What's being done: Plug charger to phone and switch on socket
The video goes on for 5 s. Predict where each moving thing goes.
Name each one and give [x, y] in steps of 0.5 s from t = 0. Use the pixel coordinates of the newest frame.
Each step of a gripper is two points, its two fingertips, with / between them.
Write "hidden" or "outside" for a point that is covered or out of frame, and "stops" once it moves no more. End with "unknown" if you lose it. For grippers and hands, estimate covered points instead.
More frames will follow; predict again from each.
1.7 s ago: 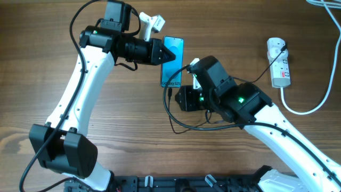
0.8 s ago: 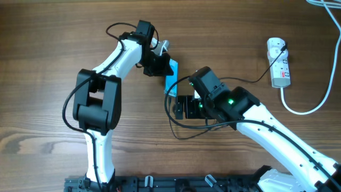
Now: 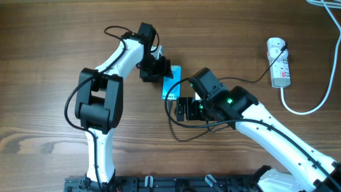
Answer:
robot's left gripper: [158, 81]/[173, 78] [120, 57]/[150, 51] [110, 79]/[141, 73] stops
robot's right gripper: [176, 112]/[202, 112] [250, 63]/[277, 79] [311, 58]/[331, 78] [297, 58]/[316, 74] [290, 59]/[308, 75] [287, 59]/[304, 75] [285, 61]/[302, 77] [282, 71]/[299, 89] [294, 65]/[316, 84] [271, 92]/[295, 106] [270, 94]/[291, 110]

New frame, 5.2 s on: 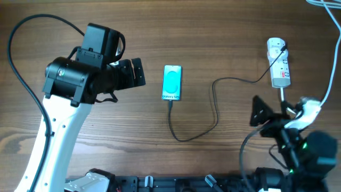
robot's left gripper: [110, 80]/[141, 74] [110, 80]/[141, 74] [110, 80]/[141, 74] [110, 80]/[141, 74] [110, 80]/[141, 74] [106, 79]/[138, 74] [93, 107]/[121, 97] [97, 110]/[125, 111] [94, 100]/[121, 102] [91, 102]/[118, 101] [89, 102]/[118, 102]
robot's right gripper: [255, 97]/[281, 101] [232, 105]/[260, 95] [236, 101]/[264, 96] [244, 99]/[274, 96] stops

